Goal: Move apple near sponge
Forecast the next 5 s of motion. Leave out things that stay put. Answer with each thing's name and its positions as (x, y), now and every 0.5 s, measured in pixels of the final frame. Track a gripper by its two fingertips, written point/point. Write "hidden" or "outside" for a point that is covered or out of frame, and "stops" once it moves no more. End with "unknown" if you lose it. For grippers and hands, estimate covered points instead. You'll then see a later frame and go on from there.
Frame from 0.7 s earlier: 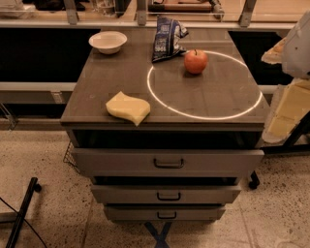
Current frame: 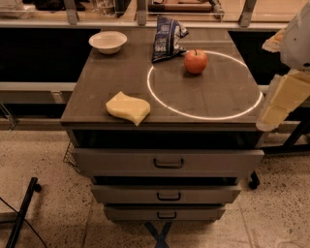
robot gripper with yellow fingers: (264, 127)/(264, 46) (244, 96)/(248, 41) (224, 65)/(231, 36) (209, 45)/(218, 32) (202, 43)/(211, 32) (186, 43)/(195, 35) (179, 45)/(188, 38) (177, 49)/(185, 41) (179, 57)/(187, 48) (183, 64)/(190, 53) (186, 63)/(193, 54)

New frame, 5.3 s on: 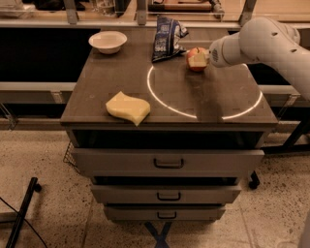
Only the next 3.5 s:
red apple: (198, 60) (196, 58) (205, 49) (202, 53) (193, 67) (139, 77) (48, 102) (0, 137)
robot gripper with yellow fingers: (190, 62)/(195, 54) (189, 61)/(194, 53) (198, 50)/(202, 43) (195, 55)/(199, 47) (189, 68)/(194, 60) (180, 93)/(184, 86) (177, 97)/(178, 93) (175, 97)/(175, 93)

